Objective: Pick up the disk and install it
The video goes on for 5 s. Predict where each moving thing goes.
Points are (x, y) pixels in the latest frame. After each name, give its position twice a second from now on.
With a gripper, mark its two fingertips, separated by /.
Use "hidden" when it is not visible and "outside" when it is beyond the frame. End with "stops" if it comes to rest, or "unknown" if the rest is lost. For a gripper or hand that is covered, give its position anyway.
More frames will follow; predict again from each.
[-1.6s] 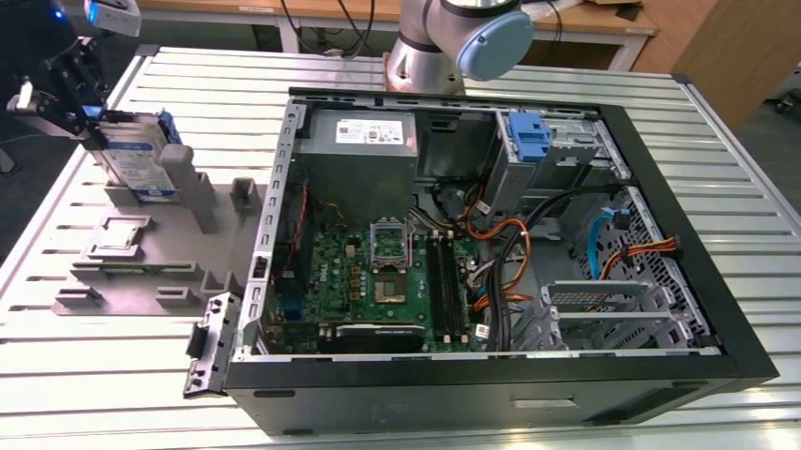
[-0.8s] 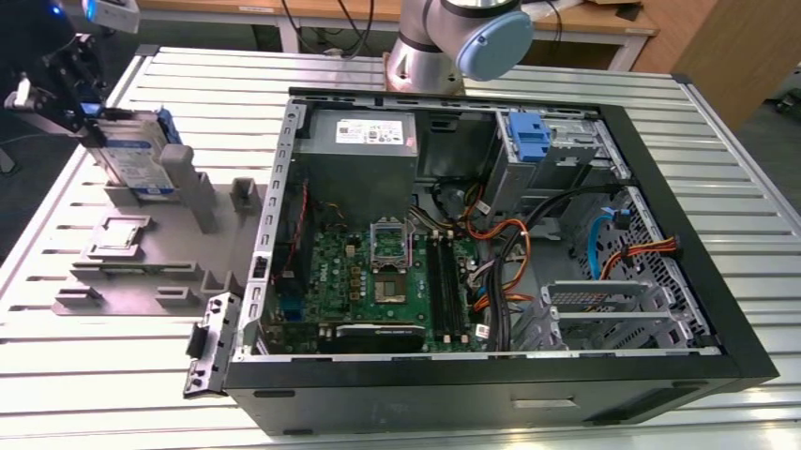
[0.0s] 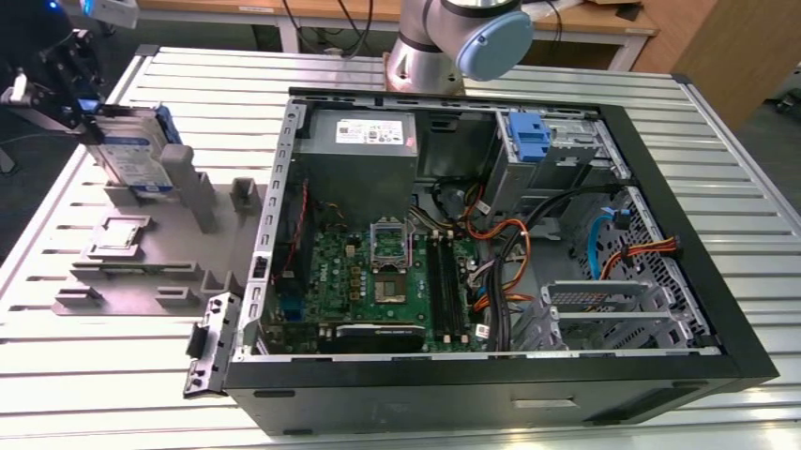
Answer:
hard disk in blue caddy: (139, 153) (138, 150) (137, 148) (136, 145) (135, 143) (133, 141) (132, 139) (131, 136) (130, 134) stops
gripper: (104, 127)/(95, 143) (103, 125)/(93, 141) (101, 123)/(92, 138) (100, 121)/(90, 136) (99, 118)/(89, 134) (97, 116)/(87, 131) (95, 113)/(85, 128) (94, 110)/(83, 126) (92, 107)/(82, 123) (90, 105)/(80, 120) (89, 102)/(78, 117)

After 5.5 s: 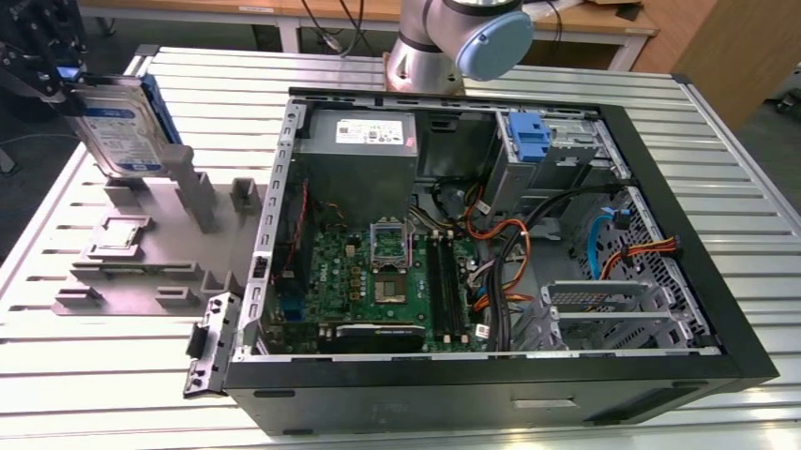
hard disk in blue caddy: (126, 126) (125, 125) (124, 122) (123, 120) (122, 118) (121, 116) (120, 113) (118, 111) (117, 108) stops
gripper: (87, 99)/(76, 114) (85, 96)/(74, 112) (84, 94)/(73, 109) (83, 92)/(71, 107) (81, 90)/(70, 105) (80, 88)/(69, 103) (79, 85)/(67, 101) (77, 83)/(65, 98) (75, 80)/(64, 96) (74, 78)/(62, 93) (72, 75)/(60, 90)

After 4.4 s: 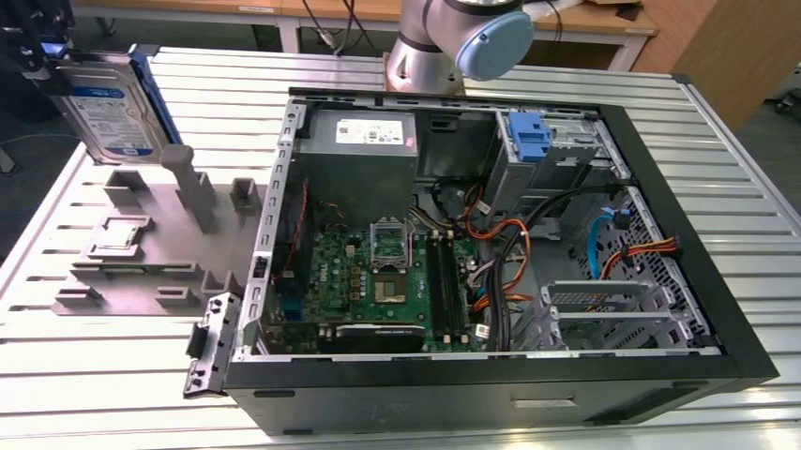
hard disk in blue caddy: (116, 106) (115, 104) (113, 101) (112, 98) (110, 96) (109, 93) (109, 91) (109, 91) (108, 89) stops
gripper: (74, 78)/(62, 94) (72, 75)/(60, 91) (71, 72)/(58, 88) (69, 69)/(56, 85) (67, 66)/(54, 81) (64, 62)/(52, 77) (64, 62)/(51, 77) (64, 61)/(51, 77) (62, 59)/(49, 74) stops

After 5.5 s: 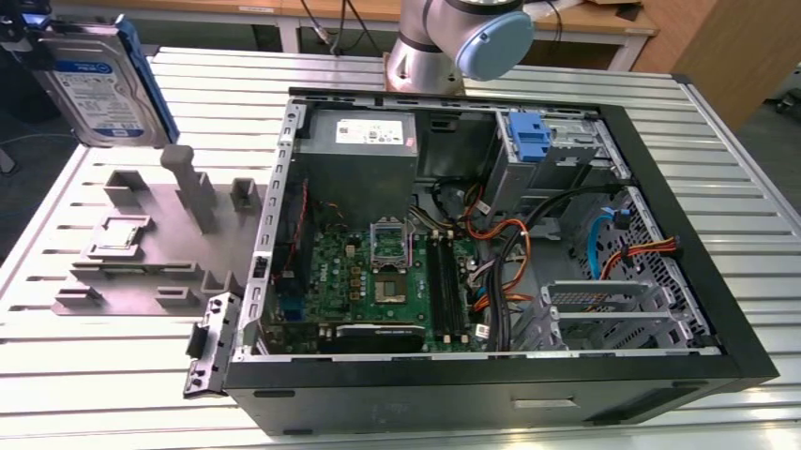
hard disk in blue caddy: (105, 84) (102, 80) (100, 76) (98, 72) (95, 69) (92, 65) (90, 61) (87, 57) (86, 53) (84, 49) (81, 45)
gripper: (59, 53)/(46, 69) (56, 49)/(43, 64) (53, 44)/(40, 59) (50, 39)/(36, 54) (46, 34)/(33, 49) (44, 29)/(30, 44) (41, 24)/(27, 40) (37, 19)/(23, 34) (34, 13)/(20, 28) (31, 8)/(16, 23) (28, 3)/(12, 18)

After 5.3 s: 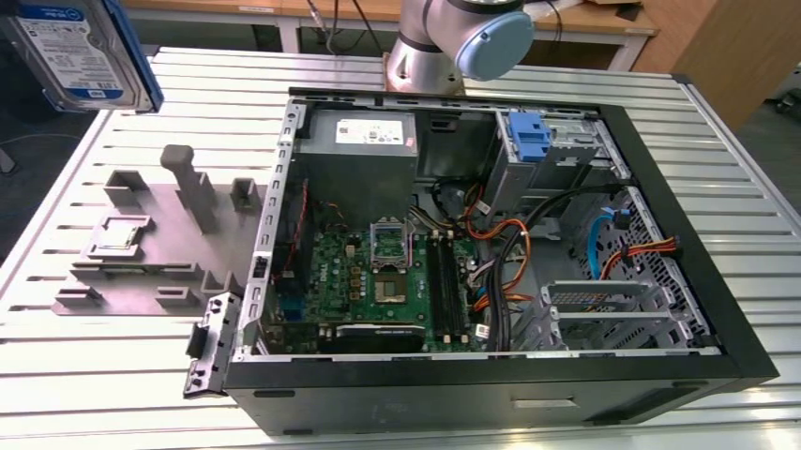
hard disk in blue caddy: (80, 42) (77, 38) (74, 33) (71, 28) (69, 28) (68, 28) (67, 28) (67, 29) (65, 31) (75, 32) (86, 33)
gripper: outside/(11, 14) outside/(7, 9) outside/(3, 2) outside outside outside outside outside outside outside outside

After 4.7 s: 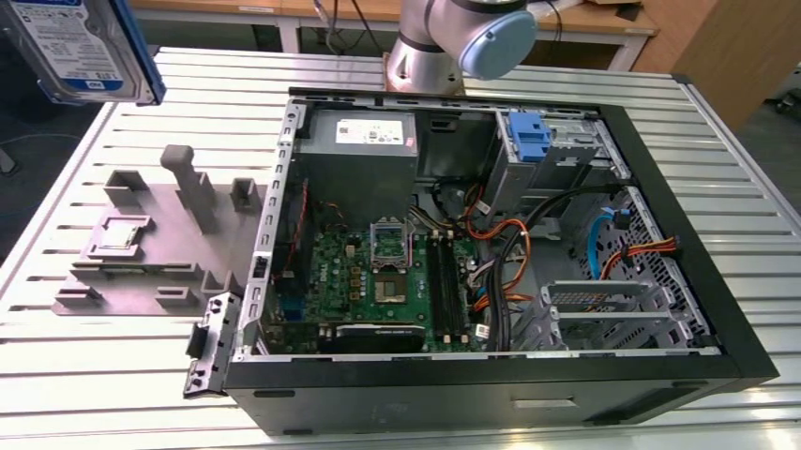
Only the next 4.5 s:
hard disk in blue caddy: (79, 32) (91, 33) (104, 34) (116, 34) (128, 35) (133, 36) (137, 38) (141, 40) (146, 42) (149, 44)
gripper: outside outside outside/(35, 0) outside/(50, 1) outside/(64, 2) outside/(74, 3) outside/(75, 5) outside/(75, 8) outside/(77, 10) outside/(88, 10)

